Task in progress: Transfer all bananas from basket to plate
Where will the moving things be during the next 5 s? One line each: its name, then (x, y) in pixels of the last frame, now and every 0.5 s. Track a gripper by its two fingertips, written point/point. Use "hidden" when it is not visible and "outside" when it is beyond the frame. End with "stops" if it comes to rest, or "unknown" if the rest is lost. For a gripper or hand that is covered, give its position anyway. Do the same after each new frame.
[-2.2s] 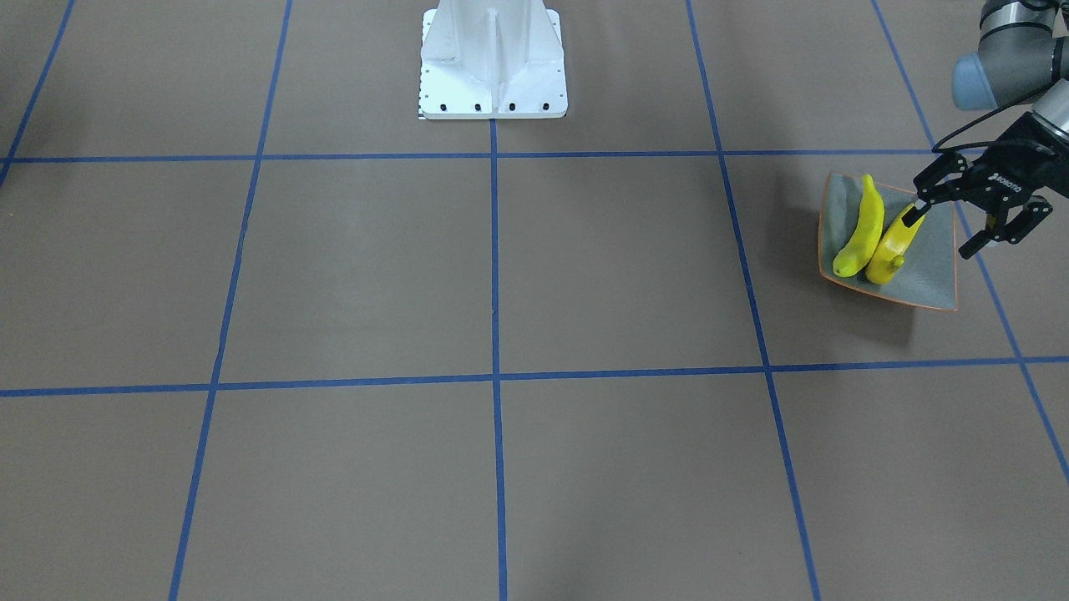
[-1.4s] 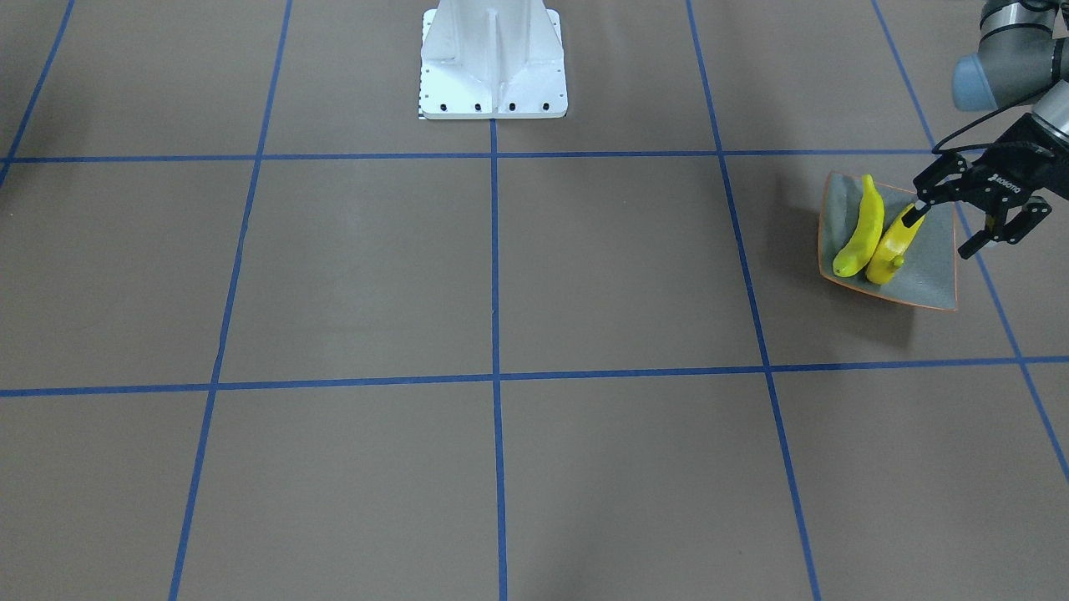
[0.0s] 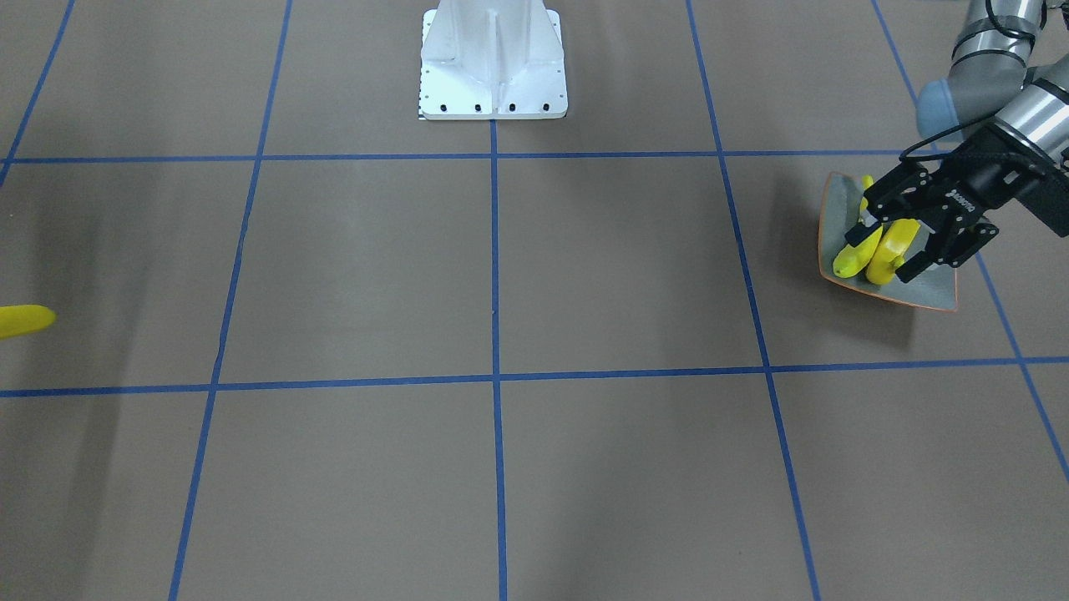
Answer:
yellow banana: (8, 324) (186, 297) (364, 270) (500, 245) (520, 222) (542, 202) (568, 202) (642, 208) (779, 222) (918, 229) (973, 250)
robot's left gripper: (869, 277)/(823, 240) (706, 251)/(664, 201) (651, 231)/(608, 178) (610, 205)/(571, 148) (581, 180)/(547, 120) (570, 172)/(541, 120) (559, 164)/(545, 137) (582, 169)/(568, 145) (724, 195)/(709, 177) (863, 211)/(845, 197) (953, 231)/(930, 220)
robot's right gripper: (32, 350)/(4, 361) (285, 352)/(260, 363) (457, 275)/(429, 282) (521, 227)/(492, 233) (545, 200)/(516, 208) (557, 187)/(528, 196) (572, 168)/(533, 187) (512, 197)/(450, 225) (339, 298)/(276, 307) (205, 328)/(131, 338) (110, 315)/(29, 332)

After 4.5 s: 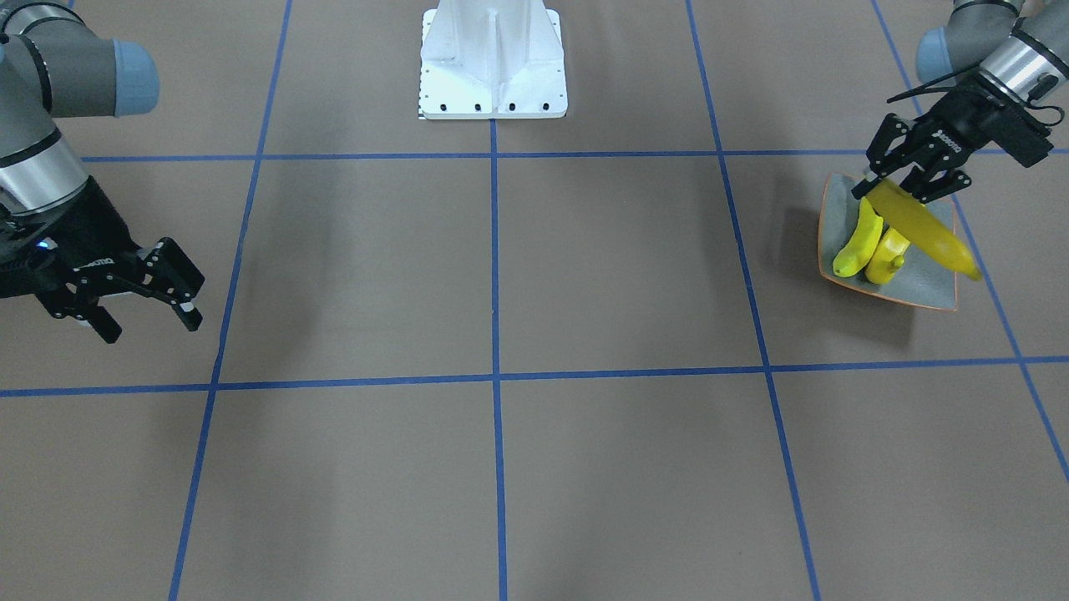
yellow banana: (922, 229) (974, 250) (1002, 261) (989, 254) (967, 249) (933, 245) (899, 241) (889, 240) stops
robot's left gripper: (866, 212)/(848, 198) (955, 232)/(932, 220) (992, 247)/(967, 237) (977, 235)/(954, 224) (964, 231)/(941, 219) (971, 235)/(931, 213) (958, 234)/(907, 200) (953, 242)/(901, 208) stops
robot's right gripper: (202, 328)/(128, 338) (108, 315)/(28, 332) (97, 312)/(17, 330) (96, 312)/(16, 330) (97, 312)/(17, 329) (97, 312)/(17, 330) (45, 297)/outside outside outside outside outside

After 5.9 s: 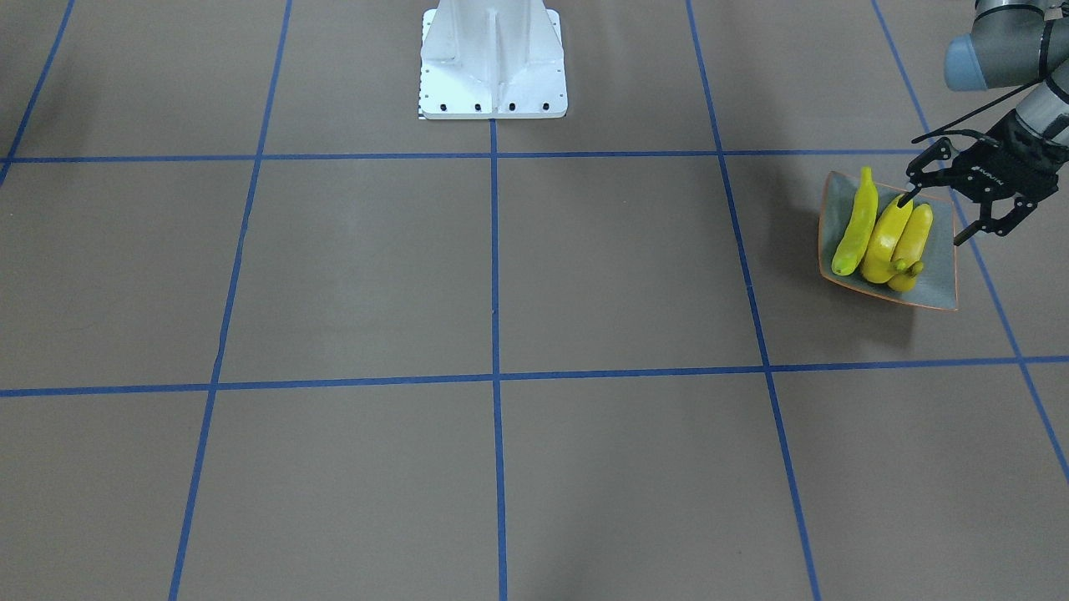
large curved yellow banana: hidden hidden hidden hidden hidden (159, 320) (368, 293) (433, 261) (499, 230) (548, 207) (552, 207)
robot's left gripper: (954, 243)/(902, 208) (955, 245)/(903, 211) (955, 245)/(903, 211) (943, 241)/(889, 209) (888, 252)/(837, 218) (751, 233)/(707, 192) (656, 194)/(612, 144) (635, 185)/(591, 133) (622, 179)/(578, 126) (599, 165)/(557, 111) (579, 157)/(555, 127)
robot's right gripper: outside outside outside outside outside (167, 329)/(136, 331) (394, 288)/(363, 289) (500, 236)/(469, 240) (545, 206)/(514, 212) (555, 201)/(524, 208) (556, 200)/(525, 207)

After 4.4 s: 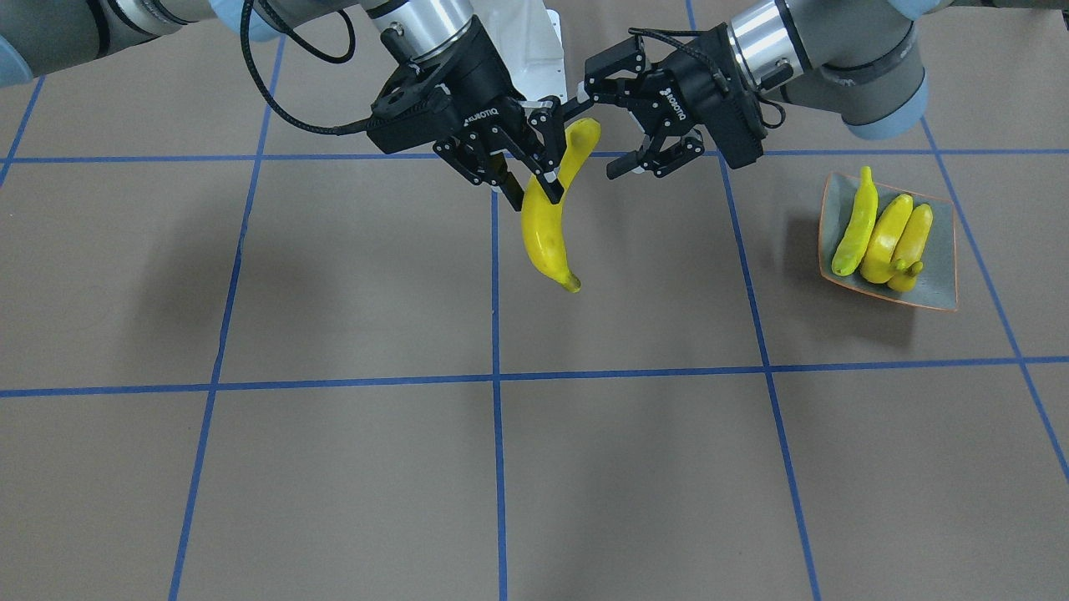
large curved yellow banana: (548, 207) (549, 205) (566, 213) (584, 221) (641, 226) (744, 229) (838, 233) (900, 242) (958, 251) (952, 255) (946, 259)
robot's left gripper: (604, 169)/(562, 115) (586, 161)/(553, 118) (575, 157)/(557, 134) (582, 162)/(564, 139) (660, 185)/(643, 165) (778, 193)/(760, 174) (909, 200)/(886, 183) (987, 214)/(961, 202) (985, 223)/(960, 211) (971, 230)/(937, 212) (974, 232)/(921, 200)
robot's right gripper: (555, 201)/(523, 208) (556, 200)/(525, 207) (556, 202)/(524, 209) (528, 207)/(458, 223) (367, 289)/(297, 295) (243, 321)/(166, 324) (182, 330)/(97, 336) (154, 332)/(64, 340) stops

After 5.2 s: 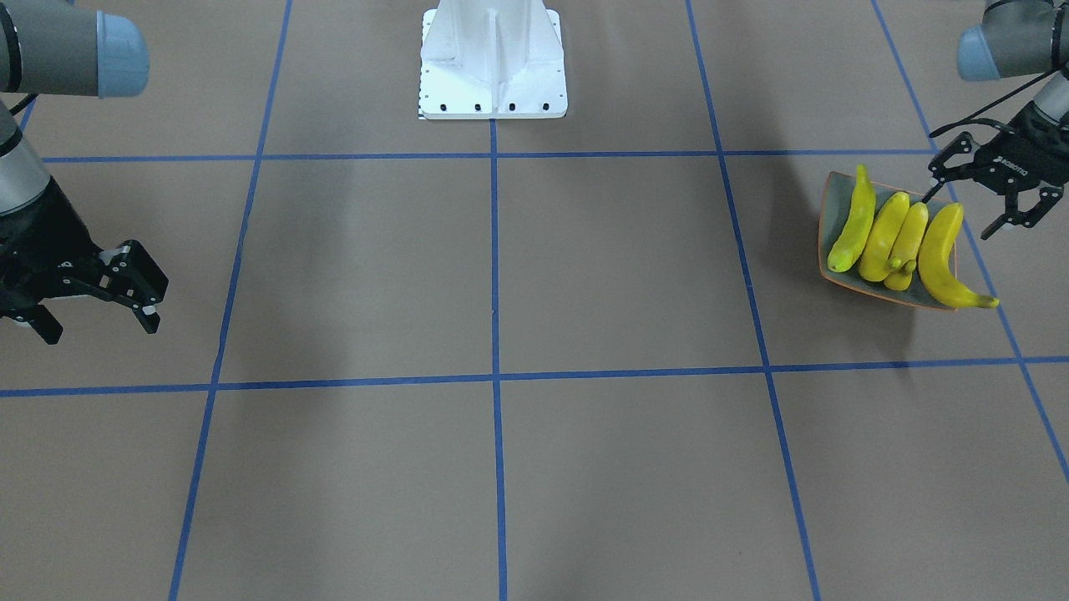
robot's left gripper: (982, 237)/(928, 204) outside/(1005, 231) outside outside outside outside outside outside outside stops
robot's right gripper: (151, 328)/(61, 338) (52, 313)/outside outside outside outside outside outside outside outside outside outside

